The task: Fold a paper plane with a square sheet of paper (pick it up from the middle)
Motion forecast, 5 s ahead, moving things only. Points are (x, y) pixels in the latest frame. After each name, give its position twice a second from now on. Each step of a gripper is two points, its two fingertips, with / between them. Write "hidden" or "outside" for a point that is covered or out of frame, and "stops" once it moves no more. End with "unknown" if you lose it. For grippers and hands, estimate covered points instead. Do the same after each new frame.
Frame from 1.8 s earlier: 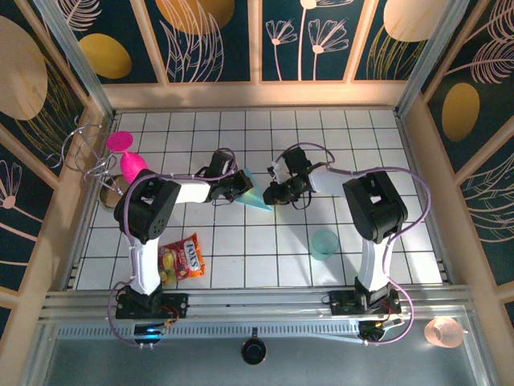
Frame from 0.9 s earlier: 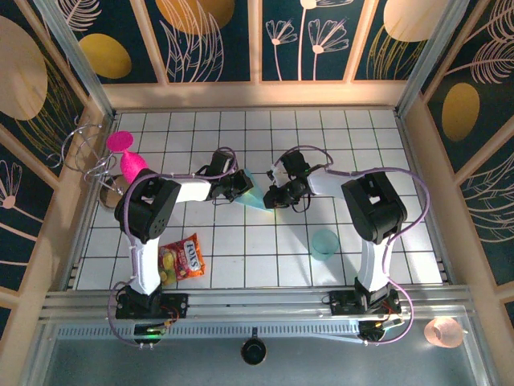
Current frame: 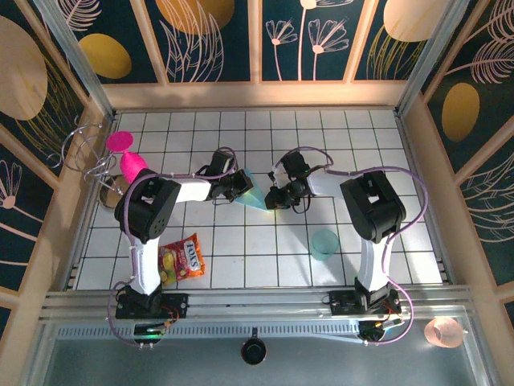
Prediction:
robot's left gripper: (249, 187)/(250, 187) (249, 187)/(250, 187) (249, 187)/(250, 187) (249, 187)/(250, 187) (258, 192)/(258, 192) (257, 197)/(257, 197) (244, 185)/(244, 185) (227, 175)/(227, 175) (219, 159)/(220, 158) (246, 178)/(246, 178) (246, 182)/(247, 182)
robot's right gripper: (266, 207)/(268, 207) (275, 209)/(277, 209) (261, 198)/(263, 198) (263, 201)/(264, 201) (263, 201)/(264, 201) (264, 201)/(264, 201) (264, 202)/(264, 202) (264, 200)/(264, 200) (262, 199)/(263, 199) (253, 190)/(255, 190) (253, 191)/(254, 192)

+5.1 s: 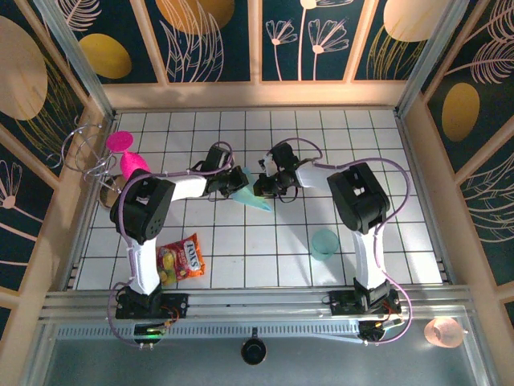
light blue folded paper: (245, 189) (245, 189) (245, 189) (245, 189) (245, 188) (245, 187) (245, 186) (252, 162) (249, 158) (248, 155) (249, 152)
robot's left gripper: (246, 183)/(246, 183) (245, 187)/(245, 187) (244, 187)/(244, 187) (244, 187)/(244, 187) (243, 182)/(246, 180) (227, 189)/(233, 182) (230, 185)/(236, 177) (235, 166)/(241, 158) (247, 161)/(251, 155) (249, 160)/(252, 156) (251, 153)/(253, 151)
robot's right gripper: (254, 193)/(255, 193) (253, 193)/(254, 193) (256, 198)/(257, 198) (268, 208)/(268, 208) (264, 191)/(268, 191) (254, 184)/(258, 185) (251, 182)/(251, 182) (257, 157)/(257, 158) (255, 154)/(255, 154) (256, 150)/(256, 150) (258, 148)/(258, 148)

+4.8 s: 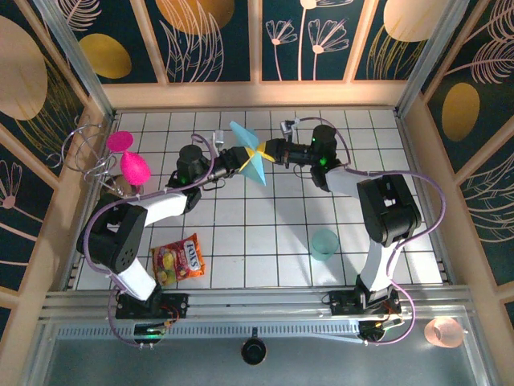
light blue folded paper: (249, 153) (250, 150) (237, 151) (225, 153) (233, 157) (245, 161) (248, 164) (250, 170) (250, 172) (249, 172) (246, 175)
robot's left gripper: (251, 155)/(253, 152) (252, 153)/(252, 152) (251, 158)/(251, 157) (234, 149)/(235, 149) (230, 163)/(231, 163) (239, 172)/(240, 173) (246, 177)/(253, 179) (264, 186)/(275, 185) (240, 175)/(250, 171) (238, 175)/(248, 171) (237, 181)/(246, 176)
robot's right gripper: (257, 149)/(257, 149) (258, 149)/(258, 149) (274, 142)/(277, 147) (305, 145)/(313, 150) (315, 155)/(323, 160) (319, 159)/(326, 165) (320, 158)/(327, 164) (319, 157)/(327, 164) (296, 157)/(308, 165) (287, 160)/(297, 168) (268, 173)/(278, 182)

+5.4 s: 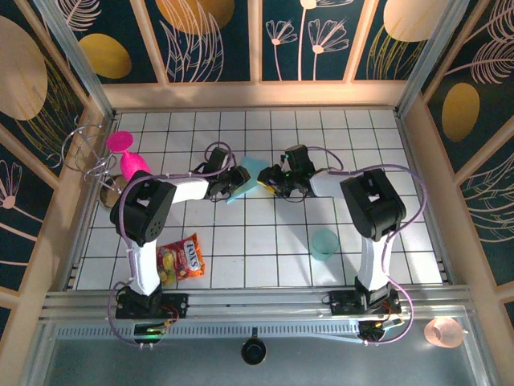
light blue folded paper: (247, 177) (247, 177) (247, 178) (259, 174) (273, 172) (277, 172) (277, 173) (278, 174) (279, 178) (281, 182) (282, 184)
robot's left gripper: (239, 183)/(246, 178) (239, 183)/(246, 178) (240, 184)/(247, 178) (238, 177)/(247, 171) (251, 183)/(268, 183) (260, 177)/(274, 187) (264, 179)/(272, 188) (267, 181)/(272, 186) (271, 188)/(273, 190) (274, 194)/(275, 195) (274, 198)/(274, 198)
robot's right gripper: (258, 180)/(264, 186) (255, 180)/(261, 185) (253, 178)/(256, 181) (263, 182)/(263, 182) (283, 174)/(283, 174) (283, 175)/(283, 175) (281, 175)/(281, 175) (281, 176)/(281, 176) (290, 168)/(296, 179) (299, 171)/(305, 182) (297, 176)/(308, 185)

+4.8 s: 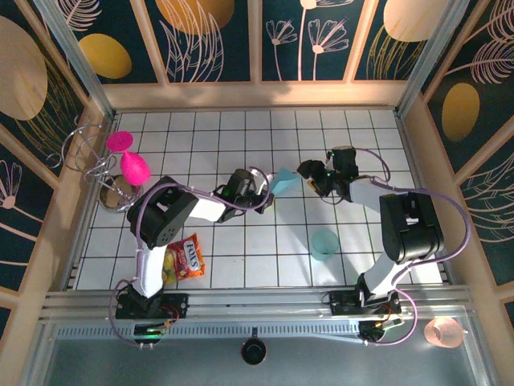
robot's left gripper: (273, 197)/(273, 197) (278, 193)/(278, 193) (277, 194)/(277, 194) (277, 196)/(277, 196) (275, 195)/(278, 194) (268, 193)/(274, 190) (260, 200)/(269, 198) (265, 201)/(272, 199) stops
robot's right gripper: (298, 171)/(307, 181) (290, 179)/(302, 186) (285, 181)/(297, 187) (283, 181)/(295, 186) (282, 182)/(295, 187) (282, 182)/(295, 187) (283, 182)/(295, 187) (283, 182)/(295, 187) (283, 183)/(295, 187) (283, 181)/(295, 186) (280, 172)/(289, 176)

